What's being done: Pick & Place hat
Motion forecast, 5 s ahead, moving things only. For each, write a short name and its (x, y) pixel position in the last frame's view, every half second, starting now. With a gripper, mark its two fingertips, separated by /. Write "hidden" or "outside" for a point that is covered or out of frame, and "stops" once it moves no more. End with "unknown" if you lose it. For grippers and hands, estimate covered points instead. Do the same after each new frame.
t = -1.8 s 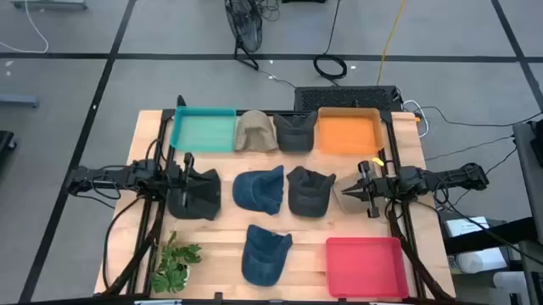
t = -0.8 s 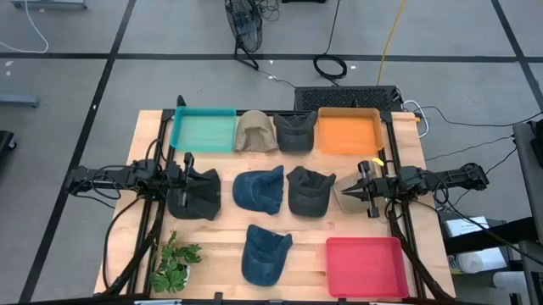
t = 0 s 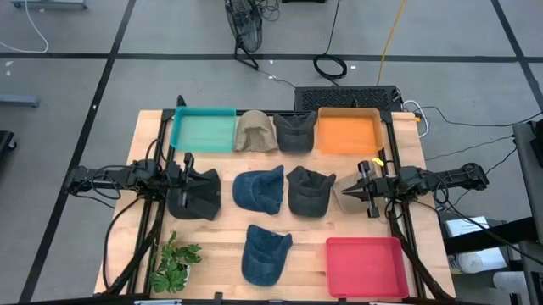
robot's left gripper: (213, 181)/(212, 184) (213, 181)/(212, 184) (210, 175)/(210, 178) (192, 142)/(191, 144) (212, 103)/(212, 105) (219, 99)/(218, 100) (220, 118)/(220, 118) (230, 131)/(230, 131) (221, 136)/(222, 136) (202, 159)/(204, 164) (192, 172)/(195, 179)
robot's right gripper: (340, 195)/(340, 195) (339, 188)/(339, 188) (348, 165)/(348, 165) (361, 149)/(361, 149) (372, 109)/(372, 109) (373, 102)/(373, 102) (334, 115)/(334, 115) (307, 122)/(307, 122) (313, 146)/(313, 146) (317, 164)/(317, 164) (319, 169)/(319, 169)

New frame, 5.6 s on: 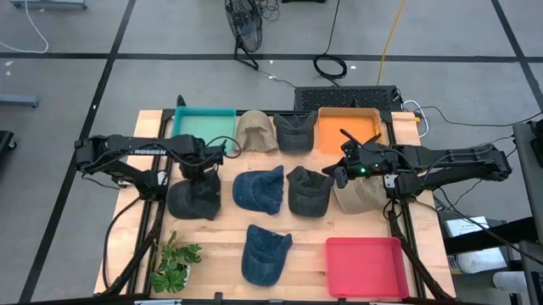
black cap: (195, 197) (195, 197) (195, 197) (195, 198) (195, 202) (200, 188) (205, 166) (205, 152) (203, 146) (202, 143) (200, 127)
robot's left gripper: (190, 179)/(194, 185) (194, 180)/(198, 185) (196, 180)/(198, 182) (198, 183)/(198, 183) (196, 189)/(196, 189) (199, 182)/(199, 182) (202, 158)/(202, 158) (200, 141)/(200, 141) (199, 137)/(199, 137) (198, 133)/(198, 133) (193, 119)/(193, 119)
robot's right gripper: (322, 171)/(322, 171) (322, 171)/(322, 171) (322, 171)/(322, 171) (322, 171)/(322, 171) (322, 171)/(322, 171) (323, 171)/(323, 171) (323, 164)/(323, 164) (323, 163)/(323, 163) (323, 163)/(323, 163) (324, 156)/(324, 156) (324, 157)/(324, 157)

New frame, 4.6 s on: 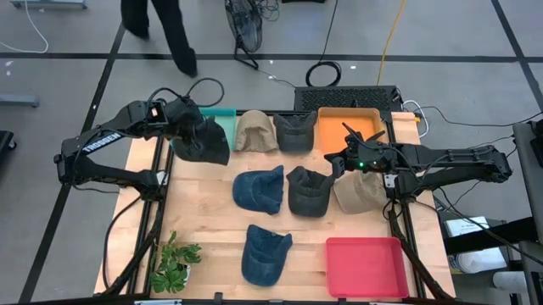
black cap: (201, 141) (199, 124) (202, 119) (204, 119) (207, 125) (209, 128) stops
robot's left gripper: (198, 132)/(198, 132) (194, 115)/(194, 115) (199, 108)/(199, 108) (205, 110)/(205, 110) (209, 118)/(209, 118) (211, 122)/(212, 124) (211, 122)/(213, 127) (228, 135)/(230, 139) (232, 124)/(234, 130) (230, 126)/(232, 132) (231, 137)/(232, 143)
robot's right gripper: (324, 156)/(324, 156) (324, 160)/(324, 160) (319, 164)/(319, 164) (316, 160)/(316, 160) (316, 160)/(316, 160) (316, 160)/(316, 160) (316, 160)/(316, 160) (316, 159)/(316, 159) (308, 134)/(308, 134) (302, 160)/(302, 160) (306, 193)/(308, 189)

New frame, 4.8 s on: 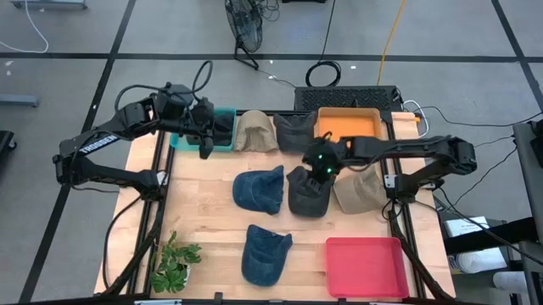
robot's left gripper: (232, 130)/(233, 136) (232, 141)/(233, 147) (234, 151)/(232, 157) (220, 80)/(218, 85) (217, 140)/(221, 144) (244, 141)/(244, 145) (233, 149)/(234, 153) (233, 156)/(234, 160) stops
robot's right gripper: (304, 185)/(305, 183) (306, 194)/(308, 190) (308, 195)/(310, 191) (315, 97)/(315, 94) (306, 164)/(308, 160) (306, 188)/(309, 185) (310, 195)/(313, 189) (305, 197)/(309, 192) (305, 194)/(307, 191) (316, 192)/(319, 188) (350, 186)/(357, 183)

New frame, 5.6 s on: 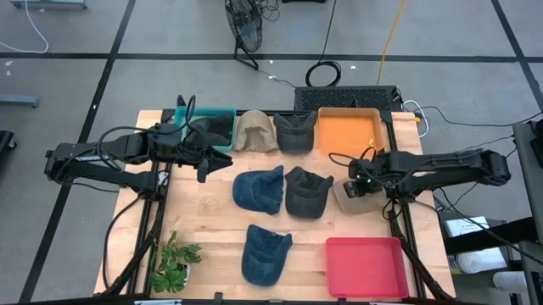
beige cap: (360, 191) (359, 194) (354, 188) (338, 126) (343, 116) (347, 120) (350, 129) (348, 131) stops
robot's left gripper: (232, 159)/(233, 163) (232, 159)/(233, 163) (232, 159)/(233, 163) (234, 153)/(235, 158) (236, 146)/(235, 151) (235, 138)/(235, 142) (234, 136)/(235, 139) (234, 136)/(235, 139) (234, 136)/(235, 139) (233, 128)/(234, 132) (231, 136)/(231, 141)
robot's right gripper: (358, 194)/(365, 192) (359, 196)/(361, 196) (352, 186)/(352, 186) (335, 131)/(335, 131) (339, 115)/(339, 115) (346, 126)/(346, 126) (345, 136)/(346, 136) (344, 133)/(347, 132) (331, 124)/(335, 124) (298, 144)/(301, 144) (276, 157)/(279, 156)

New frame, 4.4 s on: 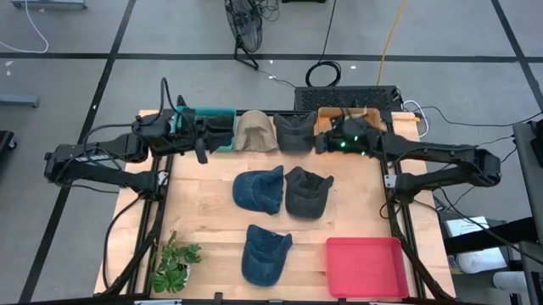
blue cap: (259, 190) (259, 190) (259, 190) (259, 190) (259, 190) (259, 190) (259, 190) (258, 191) (258, 191) (264, 187) (279, 175)
robot's left gripper: (234, 130)/(234, 134) (233, 135)/(232, 139) (230, 150)/(231, 154) (251, 175)/(255, 178) (254, 184)/(259, 185) (246, 169)/(252, 171) (264, 168)/(270, 170) (252, 183)/(261, 187) (247, 184)/(259, 191) (251, 187)/(254, 188) (258, 175)/(259, 175)
robot's right gripper: (304, 138)/(307, 138) (277, 156)/(280, 155) (278, 159)/(281, 157) (306, 159)/(309, 157) (310, 167)/(314, 165) (313, 174)/(316, 172) (325, 171)/(328, 168) (332, 169)/(335, 167) stops

